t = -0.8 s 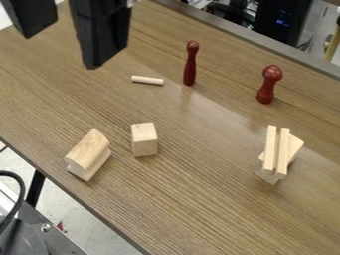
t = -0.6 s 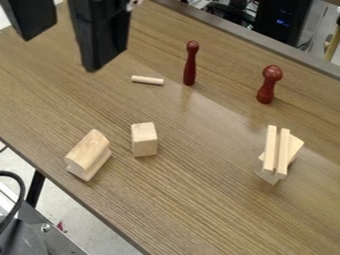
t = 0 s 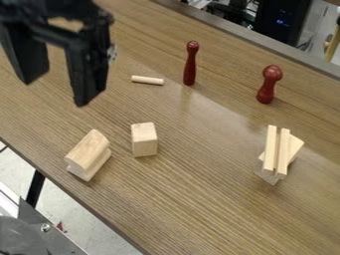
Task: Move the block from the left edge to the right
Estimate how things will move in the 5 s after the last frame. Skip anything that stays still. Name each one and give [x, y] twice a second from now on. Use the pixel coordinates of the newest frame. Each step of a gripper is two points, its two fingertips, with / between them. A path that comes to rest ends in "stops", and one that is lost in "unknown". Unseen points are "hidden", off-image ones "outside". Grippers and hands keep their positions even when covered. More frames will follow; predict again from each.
rounded wooden block: [88, 155] [88, 155] [88, 155] [88, 155] [91, 144] [95, 130] [142, 107] [211, 96] [276, 116] [287, 136] [282, 139]
black robot gripper: [35, 79]/[84, 102] [41, 103]/[85, 120] [54, 118]/[94, 134] [67, 132]/[102, 148] [75, 128]/[107, 144] [83, 119]/[111, 135] [128, 95]/[163, 115] [194, 85]/[236, 105] [254, 113]/[298, 129] [267, 132]/[309, 148] [263, 136]/[302, 151]

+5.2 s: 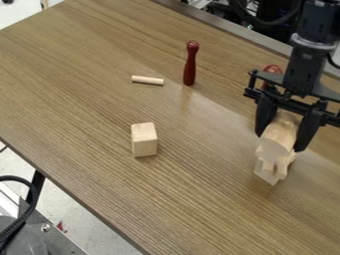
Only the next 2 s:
rounded wooden block: [278, 138] [281, 139] [278, 144] [273, 144] [271, 142]
black robot gripper: [260, 135]/[297, 151] [263, 135]/[299, 150] [261, 139]/[296, 155] [246, 126]/[294, 145] [243, 112]/[295, 132]

